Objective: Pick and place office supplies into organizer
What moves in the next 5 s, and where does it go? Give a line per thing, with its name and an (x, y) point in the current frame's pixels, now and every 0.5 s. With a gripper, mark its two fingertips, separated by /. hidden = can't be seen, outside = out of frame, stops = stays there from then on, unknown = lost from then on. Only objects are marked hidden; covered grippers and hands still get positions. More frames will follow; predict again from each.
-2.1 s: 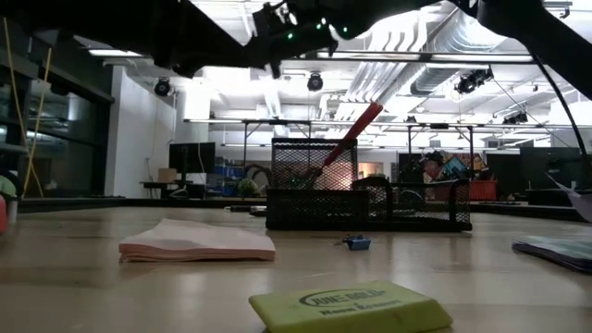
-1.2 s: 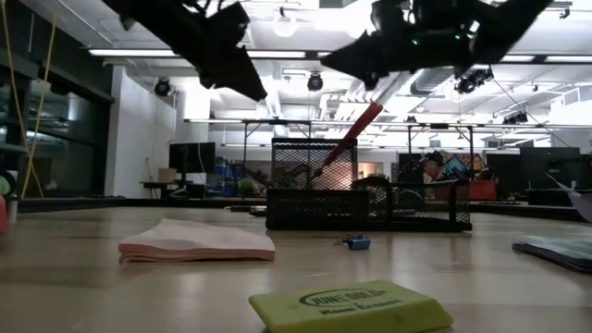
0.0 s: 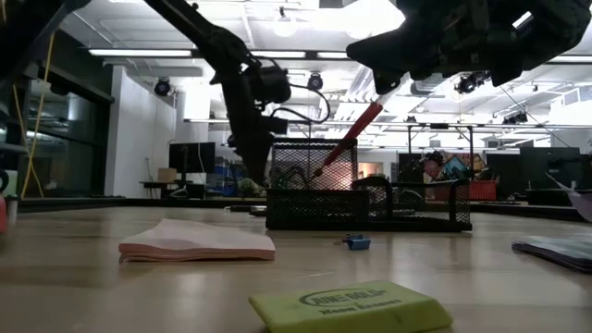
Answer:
black and clear pen: (252, 209) (252, 209) (252, 209) (252, 209) (252, 209) (253, 208) (255, 208) (259, 208) (267, 207) stops
robot's left gripper: (252, 174)/(256, 177) (235, 181)/(239, 183) (221, 183)/(224, 183) (234, 194)/(238, 194) (230, 200)/(233, 203) (234, 201)/(235, 203) (238, 200)/(238, 200) (244, 202)/(243, 203) (242, 195)/(240, 201) (265, 171)/(264, 176) (257, 187)/(256, 190)
robot's right gripper: (346, 52)/(346, 52) (348, 51)/(348, 51) (347, 51)/(347, 51) (349, 52)/(348, 52) (349, 53)/(349, 53) (350, 58)/(350, 58) (350, 61)/(350, 61) (352, 69)/(352, 69) (353, 71)/(353, 71) (346, 88)/(346, 88) (347, 87)/(347, 87)

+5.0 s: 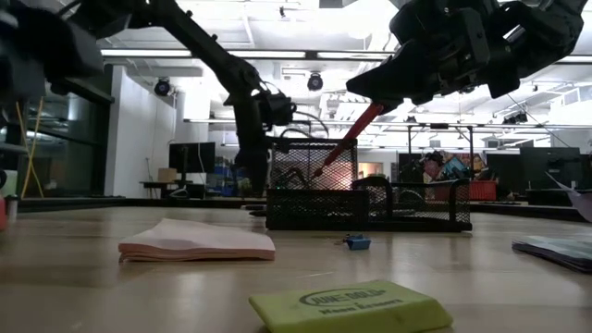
black and clear pen: (267, 207) (267, 207) (264, 207) (263, 207) (255, 201) (244, 189) (245, 166) (251, 143) (263, 127) (301, 80) (314, 62)
robot's left gripper: (257, 187)/(256, 190) (256, 192)/(256, 196) (251, 198)/(252, 202) (253, 206)/(253, 207) (240, 199)/(240, 199) (231, 181)/(231, 181) (232, 160)/(232, 160) (235, 135)/(235, 135) (240, 128)/(240, 128) (288, 74)/(288, 74) (315, 52)/(315, 52)
robot's right gripper: (347, 87)/(347, 87) (346, 85)/(346, 85) (346, 82)/(346, 82) (346, 84)/(346, 84) (346, 84)/(346, 84) (347, 87)/(347, 87) (337, 108)/(337, 108) (352, 72)/(352, 72) (368, 56)/(363, 60) (364, 79)/(363, 70) (367, 91)/(363, 65)

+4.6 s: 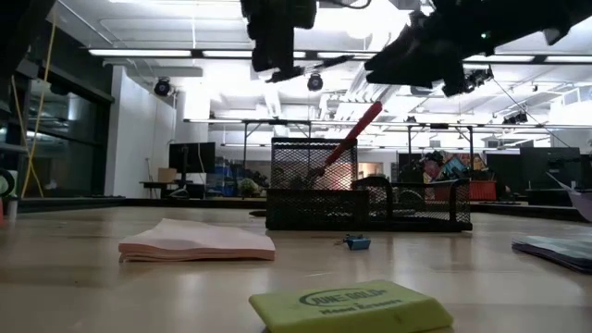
black and clear pen: (310, 68) (316, 60) (320, 55) (323, 55) (322, 53) (324, 51) (337, 50) (363, 58) (374, 66) (392, 52) (370, 3)
robot's left gripper: (289, 73)/(289, 73) (315, 52)/(315, 51) (311, 59)/(312, 58) (311, 58)/(311, 57) (312, 54)/(312, 53) (314, 53)/(314, 52) (319, 46)/(319, 43) (301, 73)/(305, 63) (326, 45)/(326, 38) (315, 28)/(314, 23) outside
robot's right gripper: (366, 79)/(365, 68) (365, 86)/(362, 60) (351, 58)/(348, 31) (345, 57)/(340, 31) (339, 67)/(334, 43) (337, 66)/(333, 48) (339, 55)/(339, 52) (365, 64)/(366, 62) (377, 77)/(378, 76) (398, 63)/(398, 62) outside

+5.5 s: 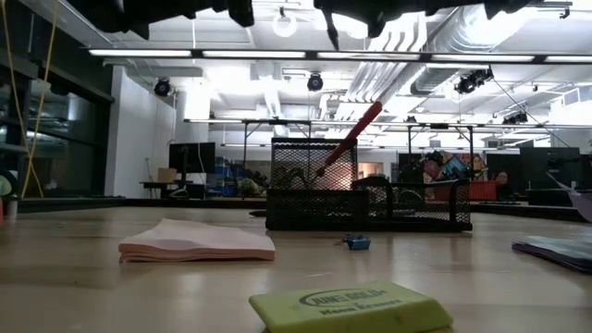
black and clear pen: (327, 9) (316, 8) (310, 5) (307, 7) (306, 12) (296, 55) (264, 180) (196, 217) (191, 219) stops
robot's left gripper: outside outside outside outside outside outside outside (311, 29)/(310, 28) (274, 56)/(273, 54) (227, 45)/(227, 44) (197, 23)/(196, 21)
robot's right gripper: outside outside (300, 0)/(300, 2) (298, 3)/(297, 5) (298, 5)/(297, 6) (300, 20)/(299, 27) (299, 21)/(299, 25) (309, 45)/(307, 49) (323, 87)/(320, 89) (292, 90)/(291, 95) (229, 158)/(231, 161)

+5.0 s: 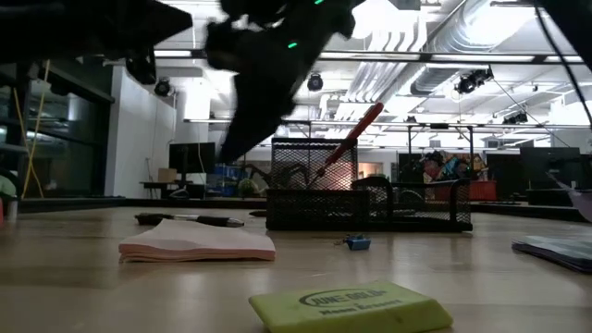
black and clear pen: (189, 219) (189, 219) (189, 219) (188, 219) (185, 219) (179, 215) (181, 192) (219, 152) (258, 111) (302, 53) (323, 12)
robot's left gripper: (195, 21)/(195, 19) (178, 1)/outside (175, 2)/(174, 0) (175, 2)/(174, 0) (175, 2)/(174, 0) (175, 4)/(174, 3) (175, 5)/(174, 3) (175, 7)/(174, 5) (182, 26)/(175, 12) (182, 23)/(172, 5) (181, 20)/(171, 3)
robot's right gripper: (221, 160)/(223, 164) (215, 210)/(220, 208) (209, 210)/(216, 208) (202, 207)/(210, 206) (205, 224)/(213, 221) (206, 219)/(207, 219) (206, 192)/(206, 192) (253, 154)/(253, 154) (277, 114)/(277, 113) (324, 46)/(324, 46) (316, 30)/(316, 30)

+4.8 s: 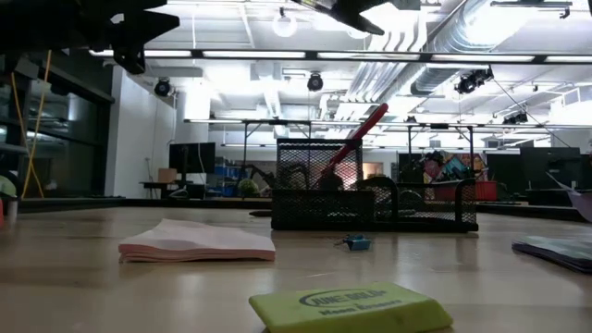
black and clear pen: (331, 11) (310, 14) (288, 18) (270, 20) (267, 19) (265, 19) stops
robot's left gripper: (181, 20)/(171, 3) (181, 20)/(171, 5) outside (214, 6)/outside outside outside outside outside outside outside outside
robot's right gripper: (338, 15)/(338, 15) (264, 32)/(264, 32) (291, 2)/(291, 2) (267, 12)/(267, 12) (267, 6)/(267, 6) (262, 17)/(262, 17) (261, 20)/(261, 20) (261, 19)/(261, 19) (261, 17)/(261, 17) (261, 23)/(262, 23) (262, 31)/(264, 39)

